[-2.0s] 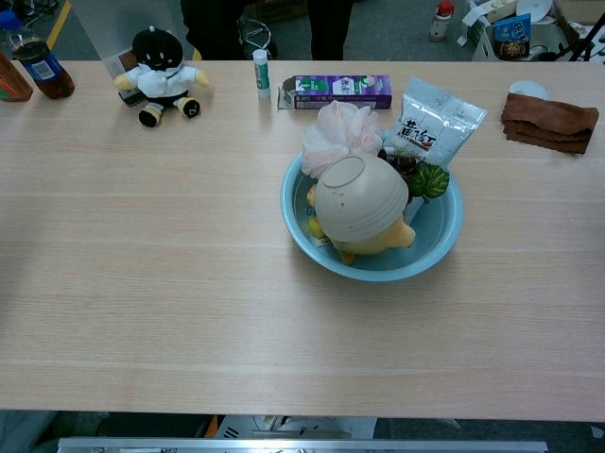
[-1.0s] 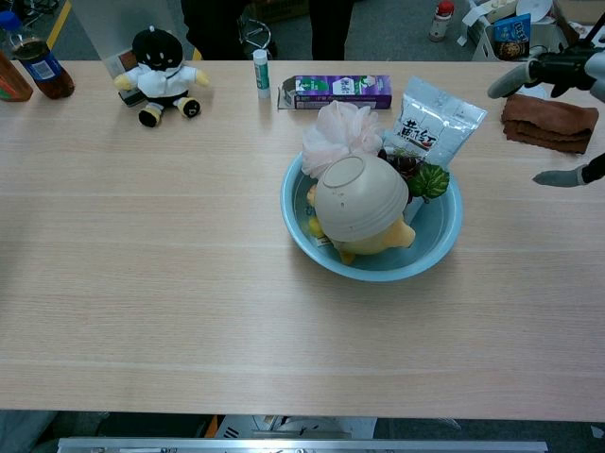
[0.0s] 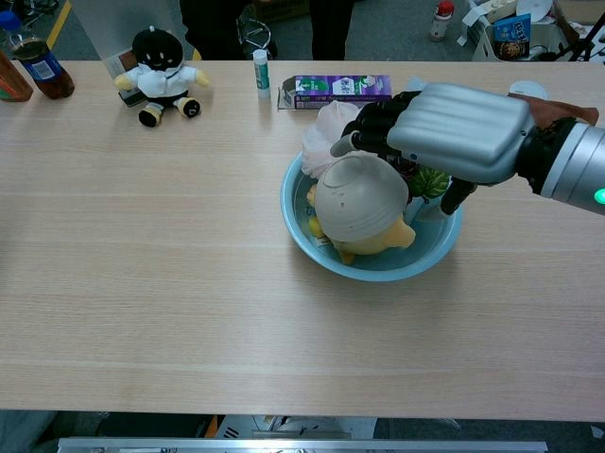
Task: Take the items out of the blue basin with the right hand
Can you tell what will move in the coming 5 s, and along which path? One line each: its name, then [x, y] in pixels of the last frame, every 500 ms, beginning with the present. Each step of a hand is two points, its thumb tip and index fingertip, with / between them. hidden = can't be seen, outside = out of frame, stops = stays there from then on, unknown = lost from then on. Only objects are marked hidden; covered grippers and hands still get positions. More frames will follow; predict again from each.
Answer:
beige bowl: [361, 197] [361, 197] [359, 195] [353, 188] [342, 168] [336, 109] [387, 38] [390, 28] [363, 63] [366, 87] [369, 110]
five-fingered robot hand: [414, 217]/[333, 153] [403, 219]/[332, 169] [398, 216]/[333, 170] [389, 200]/[335, 158] [379, 178]/[328, 135] [372, 126]/[325, 73] [418, 62]/[380, 0] [432, 40]/[389, 0] [386, 80]/[360, 35] [387, 102]/[365, 62] [390, 122]/[371, 86]

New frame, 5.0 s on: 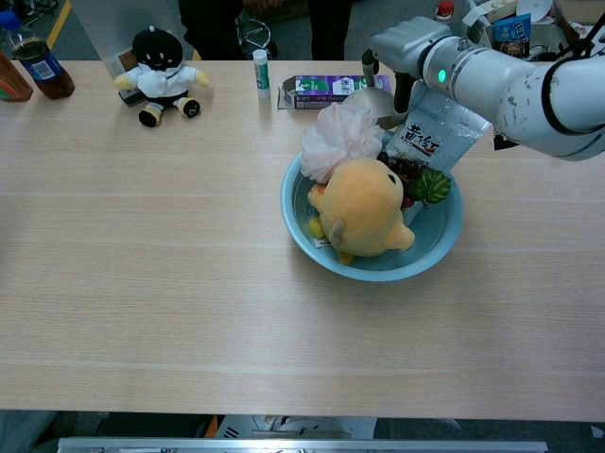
pink bath pouf: [341, 143] [342, 143] [342, 143] [342, 143] [341, 147] [341, 155] [342, 121] [366, 50] [372, 59] [367, 103] [367, 103]
five-fingered robot hand: [390, 122]/[371, 86] [389, 121]/[353, 63] [391, 122]/[332, 58] [400, 158]/[337, 102] [384, 165]/[316, 117] [372, 160]/[337, 133] [376, 128]/[356, 99] [400, 60]/[389, 25] [399, 58]/[382, 17] [390, 85]/[348, 5] [434, 134]/[361, 46]

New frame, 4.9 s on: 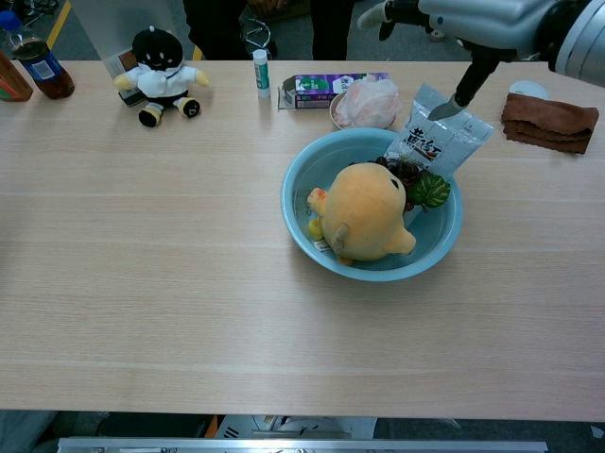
yellow plush toy: [363, 213] [363, 213] [363, 213] [363, 213] [363, 213] [355, 189] [326, 113] [300, 83] [278, 71] [272, 71] [276, 91]
bunch of dark grapes: [406, 185] [406, 185] [406, 185] [406, 185] [406, 185] [399, 195] [367, 229] stops
five-fingered robot hand: [429, 117]/[359, 26] [455, 204]/[367, 128] [425, 217]/[333, 150] [409, 229]/[316, 161] [395, 236]/[309, 176] [379, 199]/[333, 156] [348, 125]/[309, 67] [311, 95]/[280, 35] [282, 80]/[257, 22] [274, 79]/[246, 19] [283, 80]/[244, 5]

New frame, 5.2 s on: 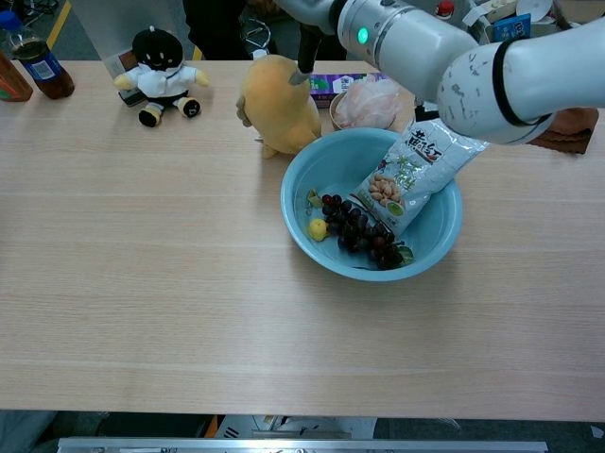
silver pistachio bag: [419, 164] [419, 164] [419, 164] [419, 164] [419, 164] [418, 165] [406, 163] [382, 162] [370, 163] [366, 150] [336, 102]
bunch of dark grapes: [365, 233] [365, 233] [365, 233] [365, 233] [365, 233] [365, 233] [363, 234] [357, 237] [352, 240] stops
small yellow duck keychain: [318, 227] [318, 227] [318, 227] [318, 227] [318, 227] [318, 227] [317, 229] [315, 235] [313, 242] stops
five-fingered robot hand: [290, 82]/[244, 0] [362, 90]/[312, 22] [453, 123]/[391, 65] [494, 143]/[426, 86] [503, 161]/[425, 103] [488, 170]/[407, 122] [452, 164]/[378, 124] [420, 164]/[359, 135] [401, 165]/[360, 149] [392, 148]/[380, 142] [373, 89]/[365, 78]

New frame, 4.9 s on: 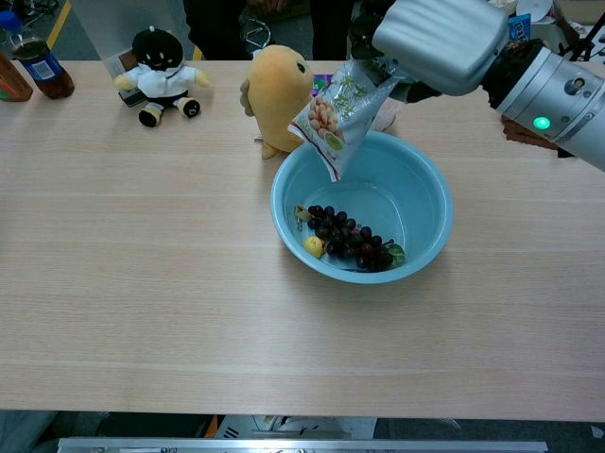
silver pistachio bag: [351, 104] [275, 94] [237, 128] [269, 146] stops
five-fingered robot hand: [389, 93]/[380, 81] [313, 76]/[305, 63] [248, 103]/[234, 91] [239, 121]/[137, 33] [292, 128]/[225, 76] [365, 206]/[307, 178] [388, 229]/[332, 209] [385, 237]/[330, 215] [384, 244]/[331, 218] [382, 247]/[329, 220] [376, 248]/[320, 222]

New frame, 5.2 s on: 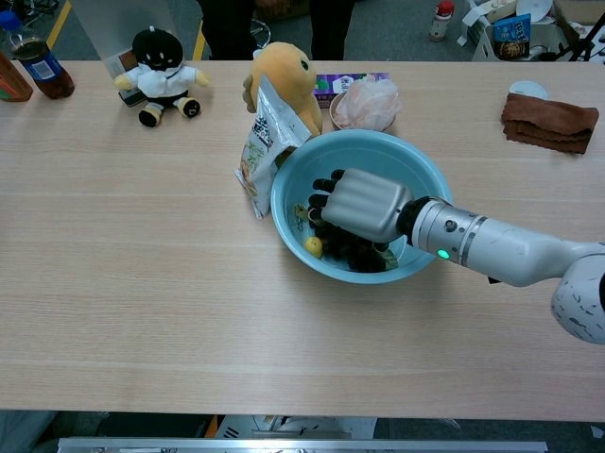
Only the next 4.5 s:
bunch of dark grapes: [351, 243] [351, 244] [351, 246] [348, 245] [345, 244] [339, 231] [298, 171] [233, 176] [223, 204] [224, 210]
five-fingered robot hand: [373, 248]/[316, 223] [368, 249]/[319, 228] [366, 248]/[327, 232] [364, 246]/[328, 230] [361, 243]/[328, 227] [357, 228]/[330, 211] [323, 171]/[298, 149] [252, 175]/[226, 151] [240, 169]/[180, 112] [339, 110]/[298, 53]

